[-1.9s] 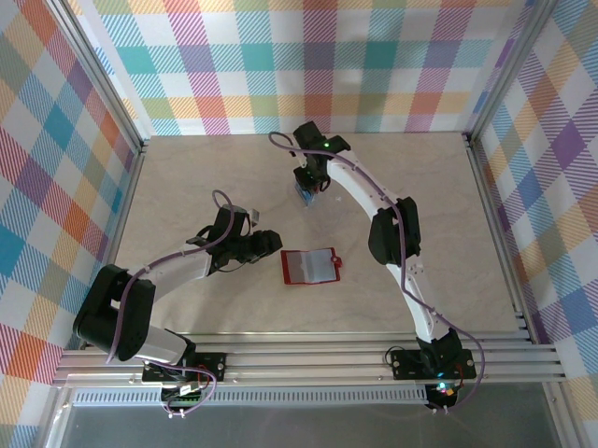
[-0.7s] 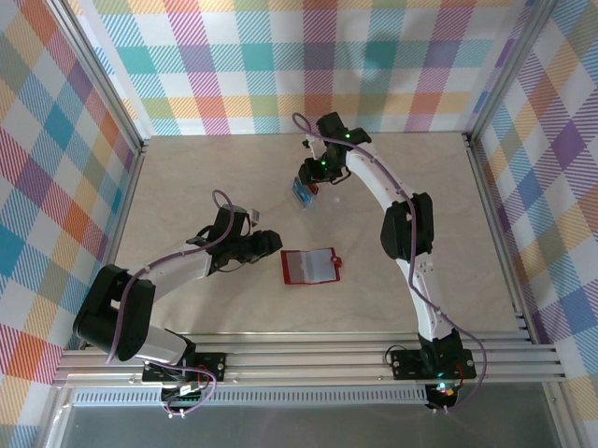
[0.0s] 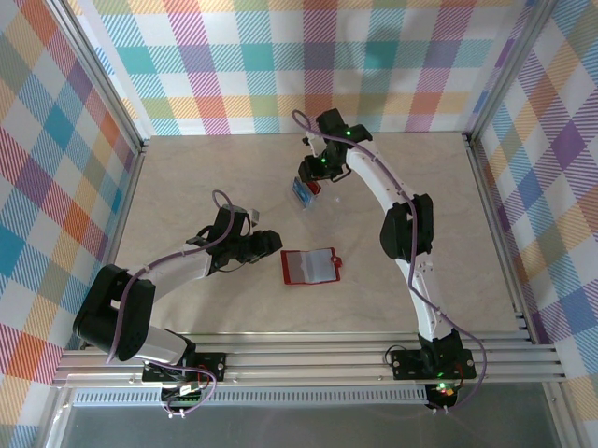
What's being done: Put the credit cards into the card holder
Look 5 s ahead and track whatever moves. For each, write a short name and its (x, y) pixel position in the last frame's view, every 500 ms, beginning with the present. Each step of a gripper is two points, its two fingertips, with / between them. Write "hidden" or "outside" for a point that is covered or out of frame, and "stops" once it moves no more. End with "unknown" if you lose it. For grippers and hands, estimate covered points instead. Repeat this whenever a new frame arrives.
robot's left gripper: (271, 250)/(282, 244) (271, 250)/(282, 244) (271, 250)/(282, 244) (274, 249)/(280, 245) (282, 213)/(283, 211) (292, 209)/(294, 207) (296, 206)/(298, 204) stops

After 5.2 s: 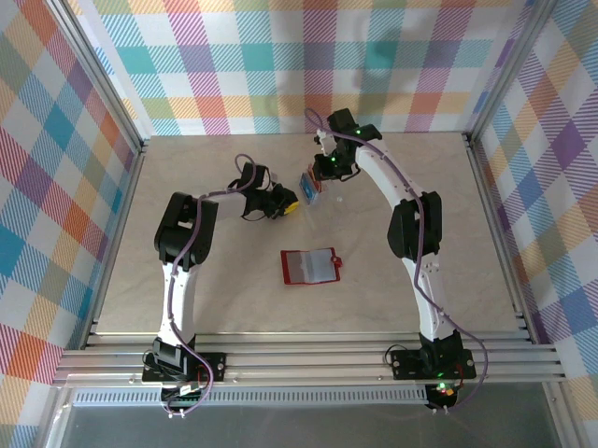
red credit card: (315, 178) (321, 174) (327, 169) (334, 164) (331, 221) (325, 251) (316, 263) (311, 266) stops
robot's left gripper: (297, 206)/(299, 203) (297, 206)/(299, 203) (296, 206)/(299, 202) (284, 203)/(291, 197) (294, 242)/(299, 241) (288, 268)/(290, 267) stops
robot's right gripper: (316, 178)/(318, 178) (320, 178)/(321, 178) (326, 170)/(326, 170) (339, 164)/(339, 164) (341, 217)/(341, 217) (326, 257)/(327, 257) (321, 267)/(321, 267) (319, 269)/(319, 269) (318, 265)/(318, 265) (315, 262)/(315, 262) (317, 270)/(317, 271)

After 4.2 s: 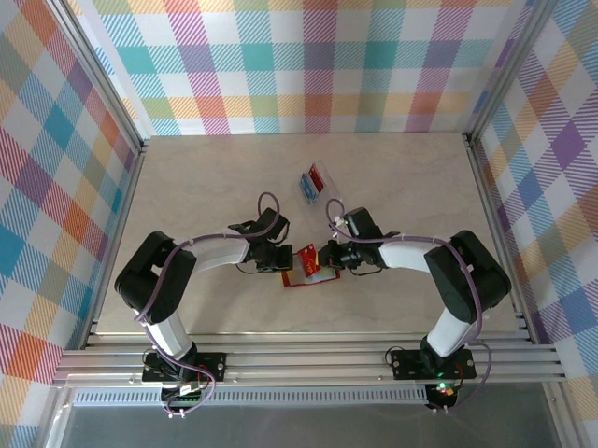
red credit card: (308, 260) (308, 264) (308, 267) (307, 268) (306, 267) (305, 266) (305, 266) (304, 267) (300, 270) (296, 271) (292, 272)
robot's left gripper: (287, 267)/(288, 266) (285, 266)/(288, 265) (285, 266)/(294, 265) (280, 268)/(281, 267) (277, 271)/(277, 271) stops
robot's right gripper: (317, 262)/(317, 262) (315, 264)/(315, 264) (317, 271)/(317, 271) (315, 272)/(315, 272) (313, 272)/(313, 272) (311, 269)/(311, 269) (311, 269)/(311, 270) (311, 269)/(311, 269) (309, 272)/(309, 272) (302, 273)/(302, 273) (297, 275)/(297, 275)

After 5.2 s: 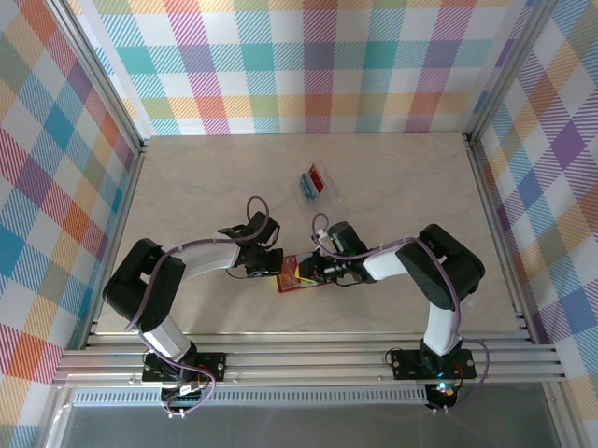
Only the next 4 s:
robot's right gripper: (295, 275)/(296, 275) (297, 272)/(306, 272) (313, 271)/(324, 270) (308, 276)/(319, 275) (293, 279)/(306, 279) (296, 290)/(312, 289) (293, 284)/(309, 284) (288, 276)/(304, 274) (293, 277)/(311, 274)

